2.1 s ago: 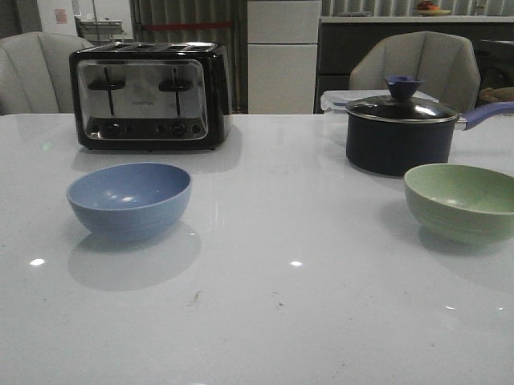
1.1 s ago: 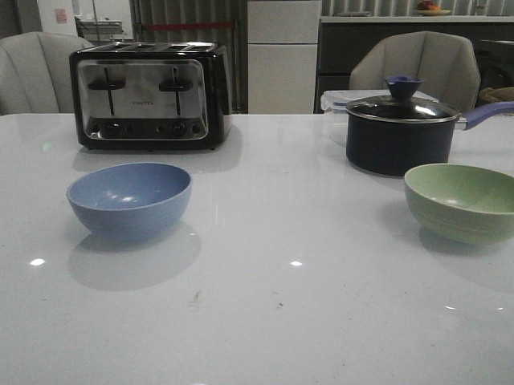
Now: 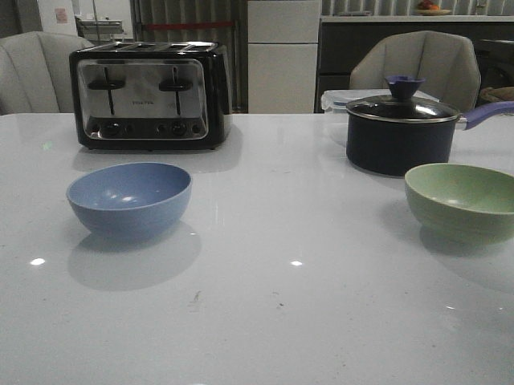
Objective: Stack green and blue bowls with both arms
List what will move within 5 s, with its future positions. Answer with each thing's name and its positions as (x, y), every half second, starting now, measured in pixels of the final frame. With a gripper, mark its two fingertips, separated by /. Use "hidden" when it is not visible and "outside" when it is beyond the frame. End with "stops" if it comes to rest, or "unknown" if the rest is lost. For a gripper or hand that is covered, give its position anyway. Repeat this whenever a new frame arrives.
green bowl: (466, 204) (466, 204) (466, 204) (463, 201) (421, 177) (275, 210) (255, 263) stops
robot's left gripper: outside outside outside outside outside outside outside outside outside outside (9, 163)/(64, 168)
robot's right gripper: outside outside (512, 197)/outside (509, 213)/outside (473, 156)/(489, 156) (305, 209)/(319, 206) (285, 240)/(316, 231) (332, 83)/(370, 79) outside outside outside

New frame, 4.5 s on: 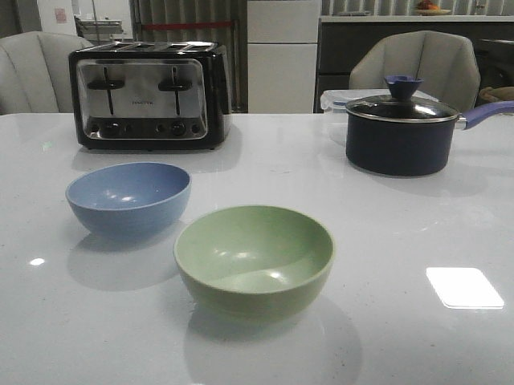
blue bowl: (129, 201) (129, 201) (129, 201) (121, 203) (135, 143) (211, 169) (252, 218) (257, 241) stops
robot's left gripper: outside (14, 166)/(68, 171) (63, 208)/(101, 208) (78, 206)/(88, 207) (75, 132)/(87, 131) (192, 141)/(203, 141) (204, 207)/(214, 209) (203, 225)/(229, 231) (170, 127)/(202, 133) outside outside

